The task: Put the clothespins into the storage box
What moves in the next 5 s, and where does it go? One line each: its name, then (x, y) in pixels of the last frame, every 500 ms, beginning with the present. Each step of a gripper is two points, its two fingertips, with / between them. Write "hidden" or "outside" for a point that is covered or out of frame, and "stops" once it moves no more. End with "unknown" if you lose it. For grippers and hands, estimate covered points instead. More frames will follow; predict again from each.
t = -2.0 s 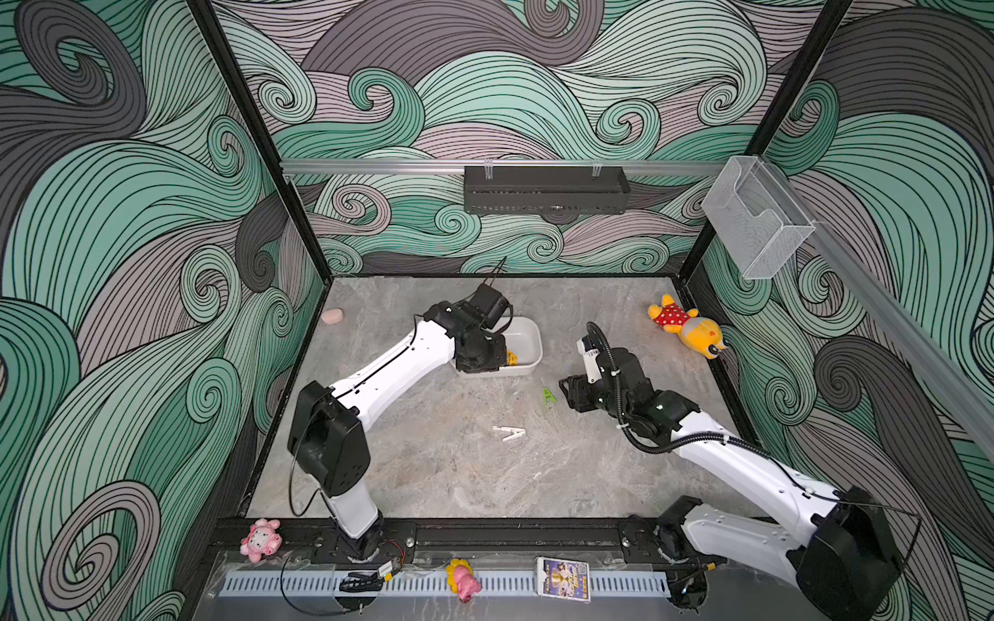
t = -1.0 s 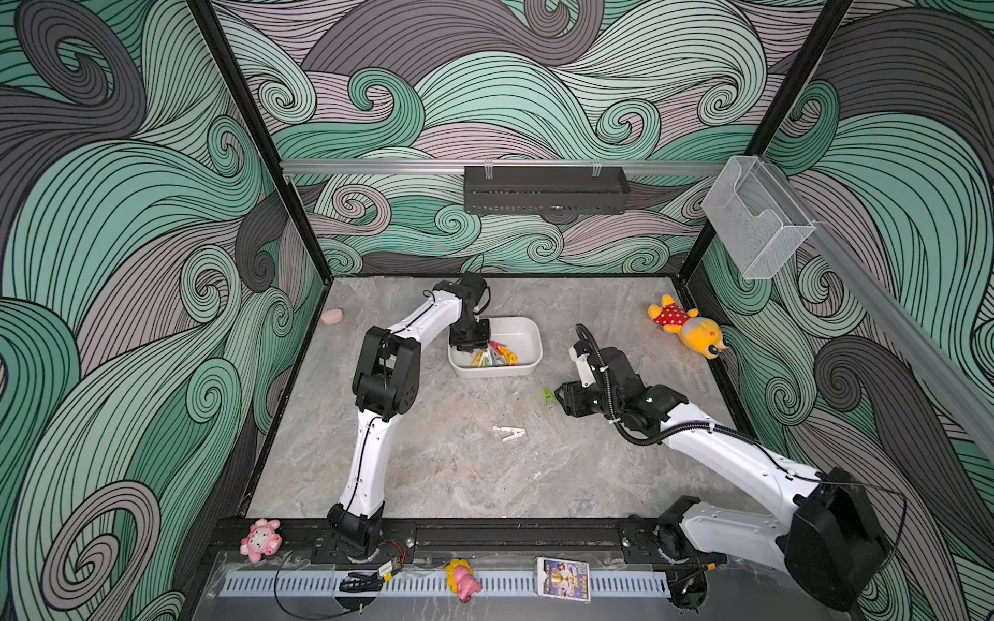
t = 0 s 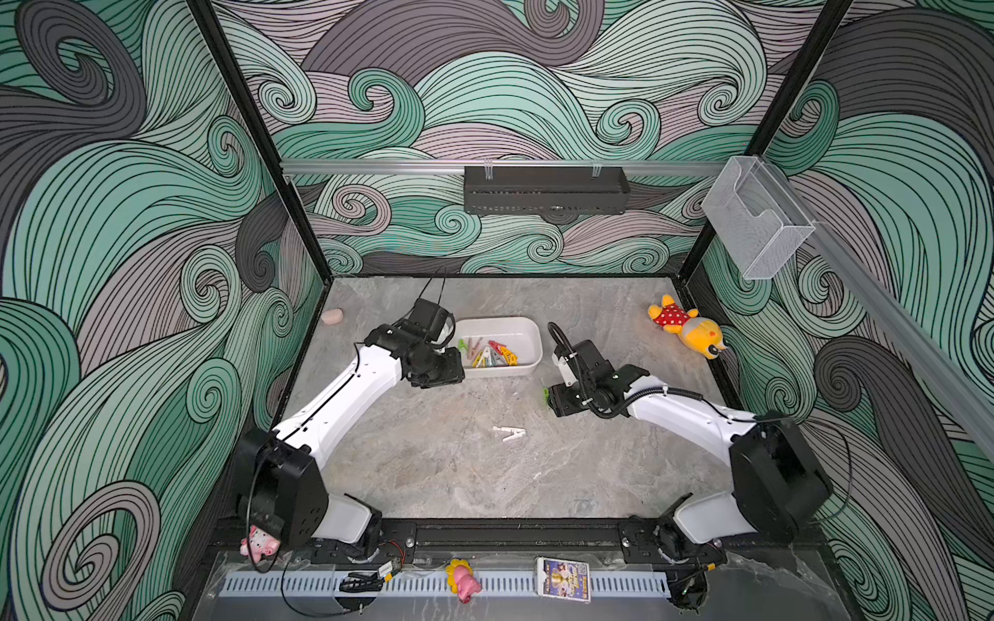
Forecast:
green clothespin: (548, 396) hidden hidden hidden hidden hidden hidden hidden (525, 348) stops
robot's left gripper: (446, 379)/(465, 375) (441, 393)/(462, 389) (445, 394)/(466, 390) (445, 395)/(465, 391) (443, 397)/(463, 393) (439, 397)/(459, 392) (435, 399)/(456, 395) (433, 400)/(455, 395) (436, 395)/(458, 393) (466, 406)/(491, 414) (508, 412)/(524, 433)
robot's right gripper: (549, 402)/(570, 396) (537, 400)/(555, 393) (538, 401)/(552, 396) (543, 399)/(549, 397) (550, 392)/(556, 390) (525, 349)/(531, 347) (510, 351)/(515, 349) (506, 351)/(517, 347) (510, 332)/(522, 327) (561, 392)/(578, 385) (585, 410)/(608, 403)

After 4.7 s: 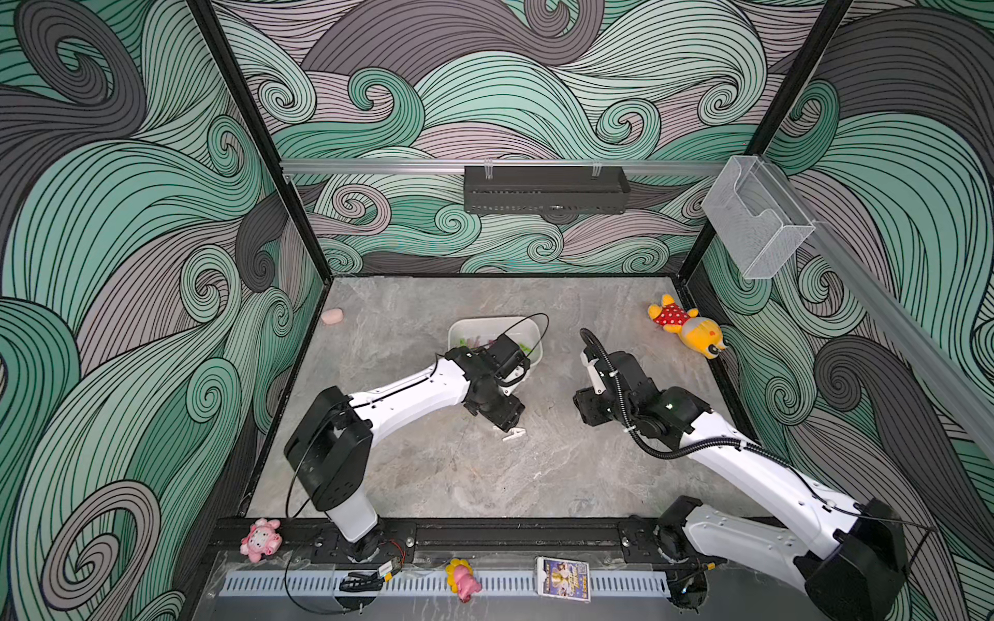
white clothespin: (509, 433) hidden hidden hidden (503, 434) (500, 392) (494, 354) (483, 352) stops
robot's left gripper: (494, 408)/(516, 424) (510, 417)/(524, 440) (509, 423)/(520, 445) (511, 428)/(517, 439) (506, 432)/(511, 439) (505, 378)/(511, 383) (502, 348)/(508, 350) (487, 346)/(495, 347) (471, 338)/(495, 342) (416, 331)/(456, 330) (352, 372)/(394, 366)
robot's right gripper: (575, 400)/(595, 394) (590, 411)/(616, 406) (589, 414)/(616, 408) (591, 415)/(617, 410) (590, 413)/(616, 408) (586, 405)/(612, 399) (579, 399)/(604, 393) (579, 397)/(604, 391) (578, 392)/(606, 386) (583, 360)/(625, 348) (618, 343)/(663, 338)

